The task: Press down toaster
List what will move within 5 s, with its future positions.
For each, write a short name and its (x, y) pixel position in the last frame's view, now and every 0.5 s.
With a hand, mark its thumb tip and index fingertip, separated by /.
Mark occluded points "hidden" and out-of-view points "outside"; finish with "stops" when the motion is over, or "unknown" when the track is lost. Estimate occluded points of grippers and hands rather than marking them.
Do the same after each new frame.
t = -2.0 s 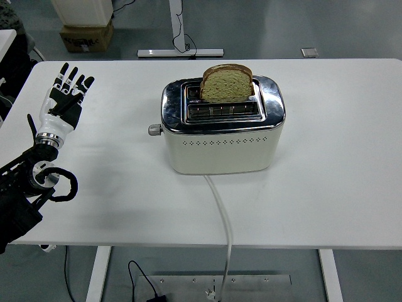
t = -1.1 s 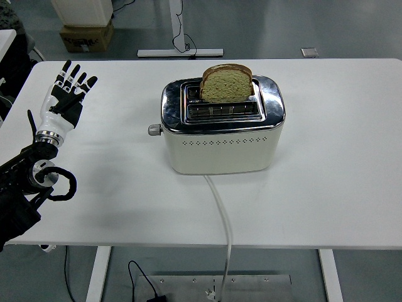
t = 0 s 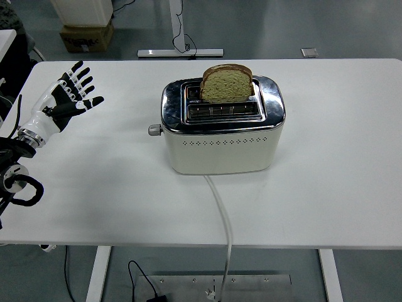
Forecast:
black and white robot hand: (103, 99)/(82, 62) (100, 97)/(80, 52) (107, 122)/(99, 69) (101, 154)/(108, 98) (109, 171)/(128, 114) (114, 172)/(138, 115) (117, 177)/(145, 120) (119, 179)/(147, 123) (121, 181)/(150, 127) (121, 183)/(151, 128) (123, 189)/(153, 135)

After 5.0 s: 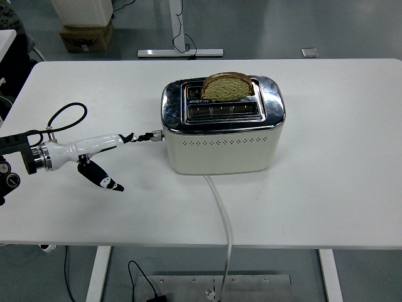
slice of bread: (227, 94) (227, 98) (226, 101) (226, 103) (226, 96) (227, 87) stops
black and white robot hand: (123, 189)/(153, 135) (124, 190)/(153, 137) (126, 192)/(155, 138) (128, 195)/(156, 142) (127, 198)/(154, 146) (125, 194)/(148, 141) (120, 174)/(132, 119) (106, 145)/(103, 93) (89, 117)/(71, 72) (75, 94)/(48, 56) (69, 86)/(40, 57)

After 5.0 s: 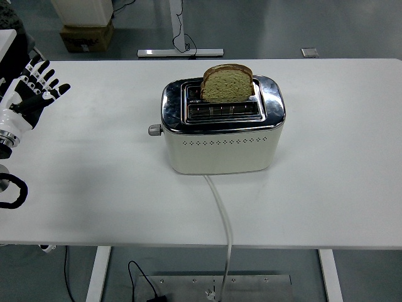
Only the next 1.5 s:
black and white robot hand: (69, 86)/(40, 57) (62, 80)/(35, 60) (64, 76)/(34, 59) (65, 75)/(35, 60)

